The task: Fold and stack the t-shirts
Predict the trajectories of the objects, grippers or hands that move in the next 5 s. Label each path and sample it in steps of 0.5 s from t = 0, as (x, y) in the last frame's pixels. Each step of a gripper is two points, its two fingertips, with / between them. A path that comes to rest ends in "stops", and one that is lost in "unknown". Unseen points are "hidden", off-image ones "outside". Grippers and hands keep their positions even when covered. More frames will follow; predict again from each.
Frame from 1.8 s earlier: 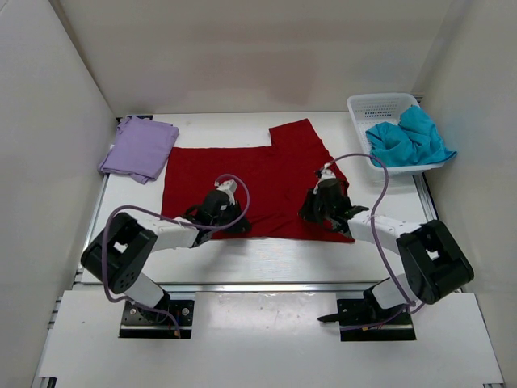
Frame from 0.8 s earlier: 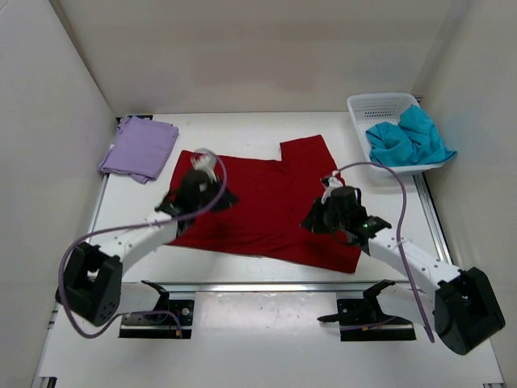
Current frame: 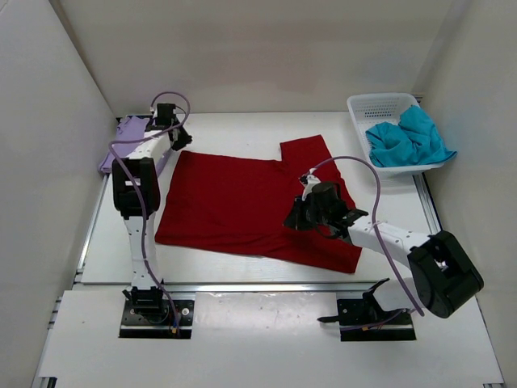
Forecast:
robot's left gripper: (186, 145)/(189, 143) (182, 148)/(188, 145) (178, 152)/(185, 149) (182, 152)/(184, 151) (185, 152)/(185, 152) (190, 149)/(190, 149) (192, 148)/(192, 148) (192, 150)/(192, 150) (191, 150)/(191, 150) (190, 151)/(190, 151) (189, 146)/(189, 146)
robot's right gripper: (283, 223)/(285, 223) (282, 218)/(284, 218) (282, 218)/(284, 218) (280, 215)/(282, 215) (297, 152)/(304, 153) (314, 130)/(324, 131) (321, 135)/(331, 137) (319, 137)/(325, 139) (315, 135)/(324, 138) (316, 137)/(318, 138) (322, 117)/(324, 118)

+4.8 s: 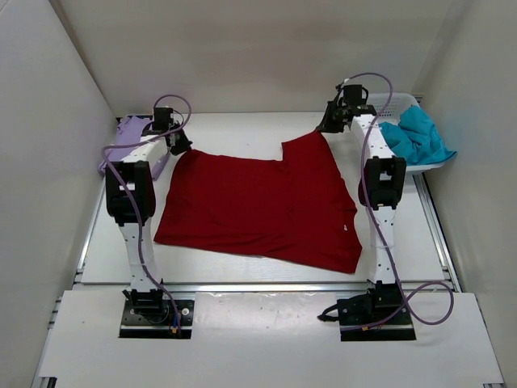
red t-shirt: (264, 205) (263, 206) (261, 209) (261, 214) (261, 219) stops
robot's left gripper: (189, 148)/(189, 148) (186, 153)/(186, 153) (181, 155)/(181, 155) (174, 162)/(174, 162) (168, 177)/(168, 177) (167, 189)/(167, 189) (187, 165)/(188, 163) (233, 219)/(234, 219) (230, 224)/(231, 223) (231, 220)/(232, 220) (235, 213)/(236, 213)
robot's right gripper: (318, 129)/(320, 130) (319, 123)/(321, 123) (328, 170)/(330, 171) (337, 184)/(339, 184) (341, 216)/(343, 217) (336, 236)/(340, 238) (312, 218)/(317, 218) (301, 203)/(314, 204) (300, 211)/(303, 211) (295, 224)/(296, 223) (292, 235)/(295, 234)

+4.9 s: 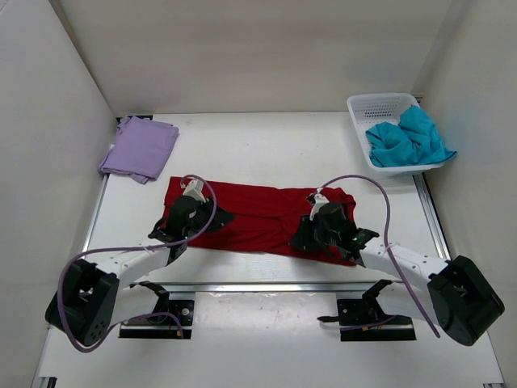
robot's left gripper: (233, 216)/(234, 216) (286, 212)/(289, 212) (274, 240)/(282, 240) (281, 239)/(290, 239) (288, 240)/(289, 240) (285, 242)/(285, 242) (278, 238)/(280, 238) (281, 239)/(292, 237) (290, 240)/(291, 240) (287, 239)/(294, 237) (291, 235)/(291, 235)
robot's right gripper: (289, 242)/(294, 241) (329, 192)/(337, 195) (338, 194)/(342, 196) (345, 192)/(347, 193) (337, 191)/(343, 195) (346, 200)/(348, 201) (345, 185)/(352, 189) (324, 205)/(327, 206) (323, 210)/(326, 211) (319, 213)/(323, 214) (317, 214)/(321, 215)

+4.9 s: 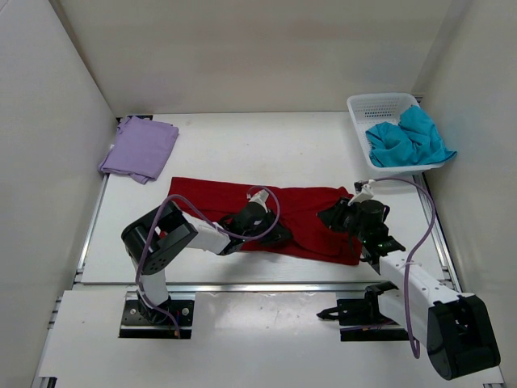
red t-shirt: (263, 220) (263, 220) (263, 220) (263, 220) (259, 220) (256, 218) (248, 201) (240, 179) (242, 178) (242, 178) (246, 180)
robot's left gripper: (290, 236)/(291, 236) (283, 232)/(283, 232) (270, 246)/(273, 245) (274, 206)/(276, 206) (226, 205)/(226, 204) (235, 189)/(240, 185) (226, 215)/(236, 210) (219, 220)/(224, 218) (214, 217)/(220, 215) stops
robot's right gripper: (317, 213)/(321, 214) (316, 220)/(320, 221) (326, 232)/(329, 233) (321, 214)/(323, 214) (335, 207)/(337, 208) (307, 205)/(308, 206) (282, 165)/(283, 166) (265, 111)/(267, 111) (281, 209)/(286, 208) (228, 220)/(236, 220) (236, 220)/(238, 220)

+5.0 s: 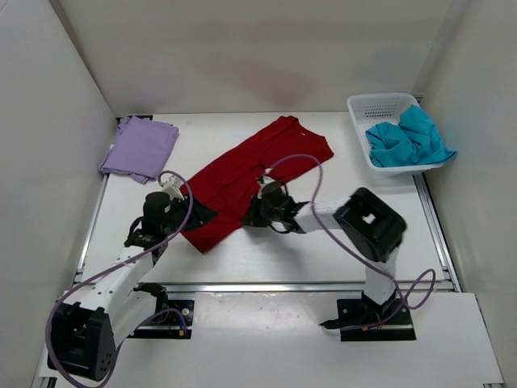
red t-shirt: (246, 180) (271, 195) (276, 198) (272, 192) (271, 190) (271, 190) (271, 193) (271, 191) (273, 175) (273, 168) (273, 168)
robot's left gripper: (212, 216)/(217, 213) (225, 231)/(233, 229) (219, 238)/(228, 236) (217, 245)/(227, 243) (224, 247)/(234, 246) (230, 256)/(238, 256) (234, 261)/(234, 261) (227, 268)/(227, 268) (240, 195)/(240, 195) (239, 172)/(239, 172) (234, 169)/(237, 166)
robot's right gripper: (242, 221)/(244, 221) (310, 223)/(318, 226) (313, 165)/(323, 170) (293, 143)/(299, 144) (317, 155)/(327, 157) (307, 253)/(316, 254) (307, 257)/(309, 257) (305, 262)/(306, 262) (310, 192)/(312, 193) (309, 166)/(310, 166) (310, 160)/(312, 161)

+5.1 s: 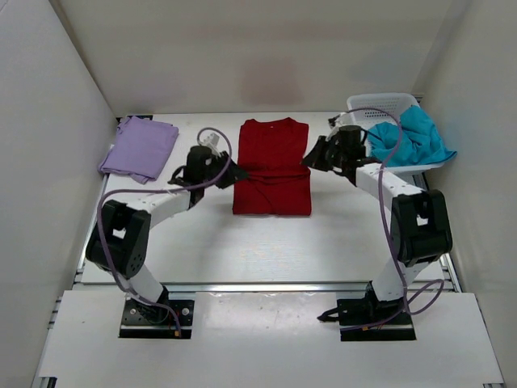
red t-shirt: (273, 168) (273, 168) (273, 168) (273, 168) (273, 168) (273, 168) (275, 169) (277, 172) (276, 174) (274, 178) (271, 188)
robot's left gripper: (244, 177)/(248, 175) (248, 214)/(251, 213) (246, 217)/(249, 216) (228, 216)/(234, 213) (232, 219)/(239, 213) (239, 215)/(239, 215) (234, 213)/(234, 213) (234, 220)/(242, 214) (242, 215)/(242, 215) (234, 221)/(234, 221) (229, 235)/(229, 235)
robot's right gripper: (300, 163)/(301, 163) (268, 190)/(269, 190) (267, 174)/(269, 174) (291, 170)/(293, 170) (309, 217)/(318, 221) (306, 212)/(308, 213) (312, 206)/(313, 206) (313, 217)/(314, 218) (313, 217)/(314, 217) (316, 221)/(317, 221) (316, 235)/(321, 237)

